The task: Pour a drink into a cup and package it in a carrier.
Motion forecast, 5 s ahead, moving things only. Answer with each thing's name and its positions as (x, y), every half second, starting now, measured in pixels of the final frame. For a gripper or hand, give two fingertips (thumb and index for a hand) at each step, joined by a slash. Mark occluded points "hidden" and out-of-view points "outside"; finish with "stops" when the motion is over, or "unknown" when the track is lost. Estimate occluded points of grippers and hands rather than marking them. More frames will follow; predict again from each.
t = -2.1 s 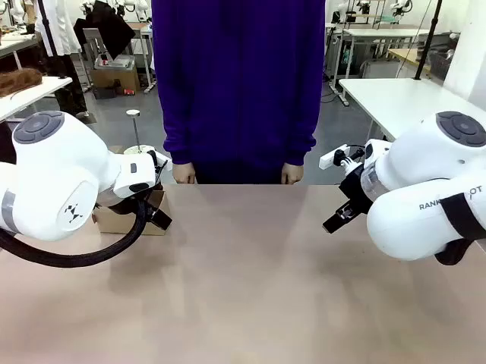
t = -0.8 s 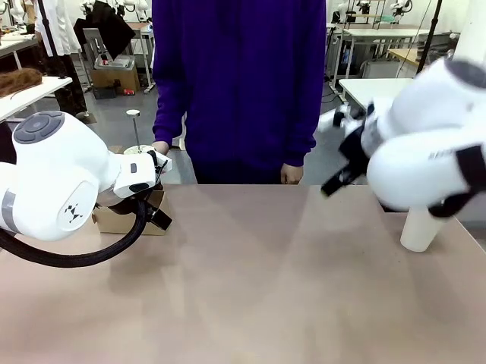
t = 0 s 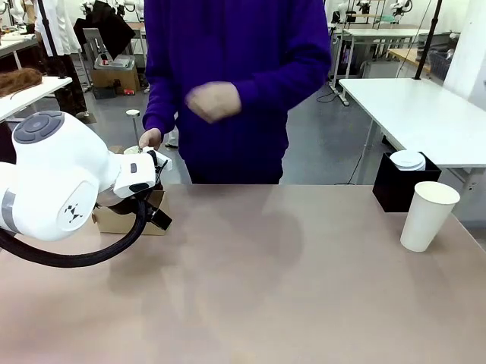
glass French press: (144, 172) (144, 172) (144, 172) (144, 172) (144, 172) (144, 172) (144, 172) (144, 172) (144, 172) (144, 172) (154, 163)
hand on the left: (141, 146)/(150, 151) (141, 146)/(150, 151) (141, 147)/(151, 151) (141, 147)/(151, 152) (141, 147)/(151, 152) (141, 147)/(151, 152) (141, 147)/(151, 152) (142, 148)/(151, 152) (142, 149)/(151, 153) (142, 149)/(151, 153) (151, 139)/(158, 145)
hand on the right: (190, 106)/(187, 100) (101, 110)/(90, 104) (97, 128)/(84, 121) (101, 136)/(87, 128) (104, 142)/(92, 133) (106, 145)/(94, 136) (107, 146)/(94, 137) (113, 150)/(99, 142) (118, 154)/(103, 146) (118, 154)/(104, 147) (139, 143)/(123, 136)
robot's right gripper: (484, 85)/(484, 94) outside outside outside outside (466, 200)/(473, 216) (446, 204)/(450, 219) (436, 205)/(436, 220) (424, 209)/(424, 223) (414, 210)/(414, 225) (407, 210)/(407, 224)

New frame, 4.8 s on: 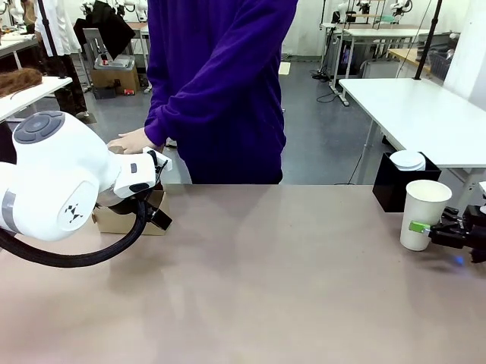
white paper cup: (423, 215) (421, 215) (422, 209) (372, 167) (316, 153) (295, 161) (286, 164) stops
glass French press: (144, 172) (168, 150) (197, 129) (189, 130) (196, 129) (229, 120) (246, 117) (252, 120) (255, 119) (257, 118) (259, 117)
hand on the left: (142, 149)/(151, 153) (165, 124)/(169, 133) (194, 99)/(192, 108) (186, 97)/(183, 106) (193, 94)/(189, 104) (223, 85)/(217, 102) (245, 86)/(237, 101) (261, 93)/(251, 100) (271, 97)/(261, 99) (275, 97)/(267, 99) (278, 98)/(271, 99)
hand on the right: (118, 155)/(104, 147) (169, 125)/(152, 119) (206, 101)/(189, 98) (200, 102)/(185, 99) (209, 98)/(194, 96) (241, 86)/(231, 85) (259, 82)/(258, 87) (268, 82)/(277, 97) (273, 83)/(288, 102) (275, 84)/(291, 105) (278, 86)/(293, 107)
robot's right gripper: (408, 210)/(408, 224) (406, 211)/(406, 223) (406, 203)/(406, 215) (374, 154)/(371, 164) (301, 152)/(294, 159) (279, 162)/(272, 167) stops

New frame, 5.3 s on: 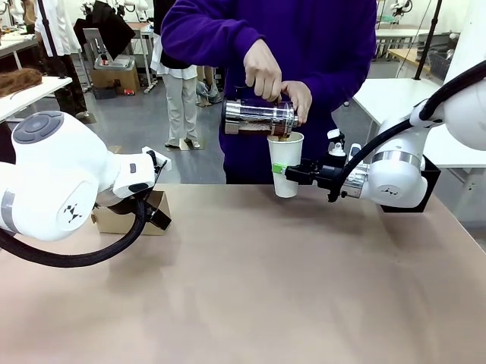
glass French press: (260, 117) (254, 122) (230, 132) (196, 147) (157, 163) (141, 171) stops
hand on the left: (279, 99)/(273, 99) (269, 101)/(260, 103) (241, 109)/(232, 113) (202, 119)/(195, 127) (164, 135)/(163, 144) (150, 144)/(156, 150) (185, 173)/(182, 176) (197, 181)/(192, 185) (201, 183)/(197, 187) (222, 180)/(217, 184) (245, 162)/(248, 186)
hand on the right: (279, 86)/(295, 108) (269, 88)/(285, 106) (244, 99)/(250, 110) (208, 117)/(198, 119) (168, 137)/(150, 134) (153, 144)/(137, 138) (272, 159)/(272, 162) (303, 161)/(307, 167) (303, 158)/(308, 165) (406, 152)/(420, 157) (363, 116)/(374, 122)

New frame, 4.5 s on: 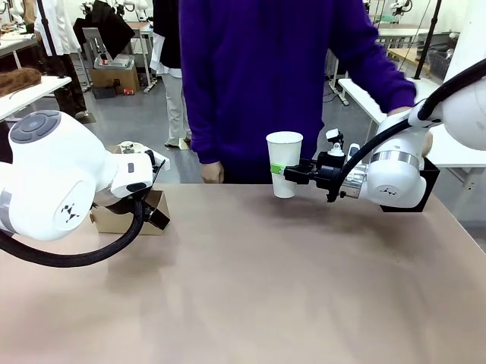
white paper cup: (285, 164) (285, 164) (284, 164) (285, 165) (285, 167) (286, 168) (286, 167) (286, 166) (286, 166) (289, 158) (307, 116)
glass French press: (140, 172) (140, 172) (140, 172) (140, 172) (140, 172) (140, 172) (140, 172) (140, 172) (140, 172) (145, 165) (208, 150)
white plastic lid: hidden hidden (313, 112) (289, 135) (289, 138) (289, 142) (289, 140) (289, 139) (289, 139) (292, 130) (311, 81)
hand on the left: (222, 180)/(217, 184) (245, 162)/(248, 186) (265, 148)/(273, 190) (268, 149)/(274, 191) (270, 148)/(275, 188) (273, 147)/(276, 186) (233, 160)/(235, 185) (185, 176)/(186, 181) (125, 145)/(133, 152) (143, 138)/(151, 147) (204, 128)/(209, 137)
hand on the right: (406, 152)/(420, 157) (363, 116)/(374, 122) (304, 110)/(314, 120) (277, 133)/(286, 146) (274, 135)/(280, 147) (270, 137)/(273, 147) (282, 145)/(286, 153) (298, 155)/(301, 162) (295, 154)/(299, 161) (302, 151)/(305, 158) outside
robot's right gripper: (279, 163)/(272, 168) (279, 163)/(272, 168) (279, 163)/(272, 168) (279, 163)/(272, 168) (280, 163)/(273, 168) (280, 165)/(273, 170) (279, 164)/(272, 169) (279, 164)/(272, 169) (279, 164)/(272, 169) (280, 161)/(273, 166) (303, 112)/(299, 116)

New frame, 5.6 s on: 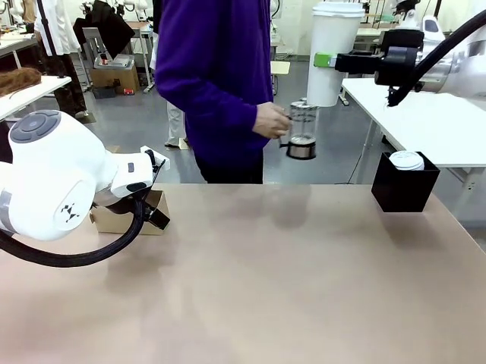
glass French press: (301, 130) (338, 97) (361, 76) hidden hidden hidden (424, 83) stops
hand on the left: (289, 115)/(290, 124) (324, 84)/(326, 92) (347, 65)/(349, 72) outside outside outside outside outside (374, 96)/(382, 100) outside (276, 102)/(272, 105)
robot's left gripper: (166, 227)/(141, 210) (166, 227)/(141, 210) (166, 227)/(141, 210) (166, 224)/(140, 207) (161, 195)/(130, 180) (138, 147)/(98, 139) (131, 136)/(92, 135) (134, 142)/(96, 140) (134, 143)/(96, 142) (123, 153)/(110, 154) (116, 156)/(115, 156)

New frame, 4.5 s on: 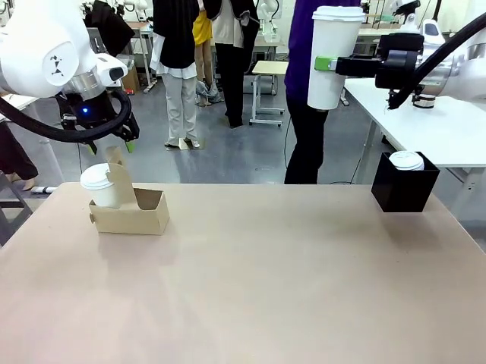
white paper cup: (332, 60) (332, 60) (332, 60) (332, 60) (332, 60) (332, 60) (332, 60) (332, 60) (332, 60) (324, 76) (299, 114)
white plastic lid: (339, 14) (339, 14) (339, 14) (339, 14) (339, 14) (339, 14) (339, 14) (339, 14) (339, 14) (331, 33) (306, 77)
cardboard cup carrier: (129, 206) (129, 206) (127, 205) (151, 217) (175, 229) (200, 241) (221, 251) (232, 256) stops
white lidded paper cup: (105, 193) (105, 193) (102, 194) (126, 204) (150, 215) (176, 226) (198, 236) (209, 242) stops
hand on the left: outside (276, 102)/(272, 105) (241, 103)/(238, 108) (232, 107)/(229, 112) (223, 111)/(220, 116) outside outside (203, 140)/(200, 145) (208, 143)/(207, 148) outside (196, 180)/(191, 185)
hand on the right: outside outside (305, 108)/(307, 112) (298, 114)/(300, 118) (292, 120)/(293, 125) (286, 125)/(287, 130) (282, 126)/(283, 131) (288, 137)/(288, 142) (301, 156)/(299, 162) (297, 161)/(295, 166) (296, 158)/(294, 164)
robot's left gripper: (123, 153)/(110, 154) (116, 156)/(115, 156) (118, 160)/(117, 160) (118, 160)/(118, 160) (144, 152)/(143, 152) (198, 184)/(197, 184) (228, 200)/(228, 200) (234, 204)/(233, 204) (251, 200)/(216, 200) (241, 180)/(201, 177) (168, 169)/(137, 157)
robot's right gripper: (317, 62)/(316, 63) (317, 62)/(316, 63) (317, 62)/(316, 63) (317, 62)/(316, 63) (317, 62)/(316, 62) (317, 62)/(316, 62) (317, 62)/(316, 62) (317, 62)/(316, 62) (317, 62)/(316, 62) (310, 73)/(311, 75) (282, 111)/(291, 123)

